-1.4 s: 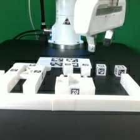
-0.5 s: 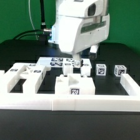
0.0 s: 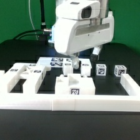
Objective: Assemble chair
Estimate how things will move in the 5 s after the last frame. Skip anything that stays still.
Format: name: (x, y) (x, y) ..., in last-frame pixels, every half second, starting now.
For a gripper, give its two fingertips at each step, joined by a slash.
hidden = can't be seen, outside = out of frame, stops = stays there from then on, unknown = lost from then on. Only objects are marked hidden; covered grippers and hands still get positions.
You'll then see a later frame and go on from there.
white chair seat: (75, 85) (75, 85) (75, 85) (74, 85) (72, 85) (75, 86) (82, 86) (90, 88) (100, 90) (107, 89) (108, 89)
gripper: (78, 67)/(92, 61) (75, 70)/(96, 66) (74, 75)/(98, 74) (77, 83)/(101, 83) (80, 87)/(96, 86) (88, 86)/(89, 86) (88, 86)/(89, 86) (107, 90)/(108, 89) (115, 91)/(116, 91) (123, 89)/(124, 89) (122, 86)/(126, 85)

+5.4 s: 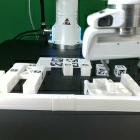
white chair leg: (86, 69) (86, 69) (86, 69) (86, 69) (86, 69) (86, 69) (86, 69) (86, 69) (86, 69) (84, 69) (84, 64)
gripper: (110, 73)/(132, 71) (88, 61)/(112, 60) (85, 62)/(107, 62) (82, 63)/(103, 62) (75, 62)/(96, 62) (74, 62)/(94, 62) (70, 64)/(91, 63) (74, 66)/(94, 68) (75, 68)/(94, 69) (80, 69)/(89, 69) (79, 66)/(88, 66)

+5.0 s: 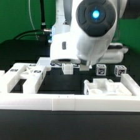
white chair leg: (84, 64) (86, 60) (87, 54) (89, 58) (95, 45) (101, 53) (111, 59) (118, 63) (122, 67) (123, 70) (125, 73)
gripper: (79, 66)/(88, 66) (80, 58)/(90, 58) (82, 51)/(92, 50) (83, 53)/(94, 52) (87, 35)/(99, 34) (94, 38)/(106, 38) (105, 44)/(117, 44) (114, 48)/(126, 48) (117, 52)/(129, 52) (118, 57)/(128, 57) (119, 58)/(130, 58)

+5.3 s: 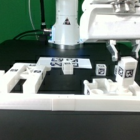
white chair seat: (108, 90) (106, 89) (107, 89) (107, 89) (107, 89) (107, 89) (107, 89) (108, 89) (108, 89) (110, 89) (111, 89)
white chair leg: (126, 74) (125, 79) (124, 78) (124, 78) (124, 78) (124, 78) (124, 78) (124, 78) (125, 78) (126, 78) (128, 78)
gripper: (120, 60)/(131, 59) (118, 64)/(129, 64) (116, 65)/(133, 64) (110, 58)/(135, 57) (110, 57)/(135, 56) (112, 64)/(136, 61) (112, 69)/(136, 66) (119, 67)/(130, 66) (120, 67)/(132, 67) (122, 67)/(134, 68) (125, 67)/(133, 69)

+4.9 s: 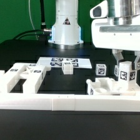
gripper: (125, 67)/(134, 69) (128, 67)/(131, 70) (125, 65)/(139, 70) (117, 66)/outside (116, 67)/outside (117, 71)/outside (117, 73)/(138, 67) (122, 73)/(132, 66) (130, 73)/(130, 65) (130, 70)/(130, 67) (127, 70)/(131, 68)

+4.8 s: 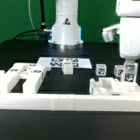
gripper: (130, 70)/(130, 67) (127, 70)/(135, 68) (126, 70)/(137, 69) (124, 70)/(136, 70) (124, 69)/(136, 71) (127, 70)/(136, 72) (121, 70)/outside (119, 72)/outside (120, 73)/outside (120, 75)/(139, 69) (129, 74)/(135, 67)

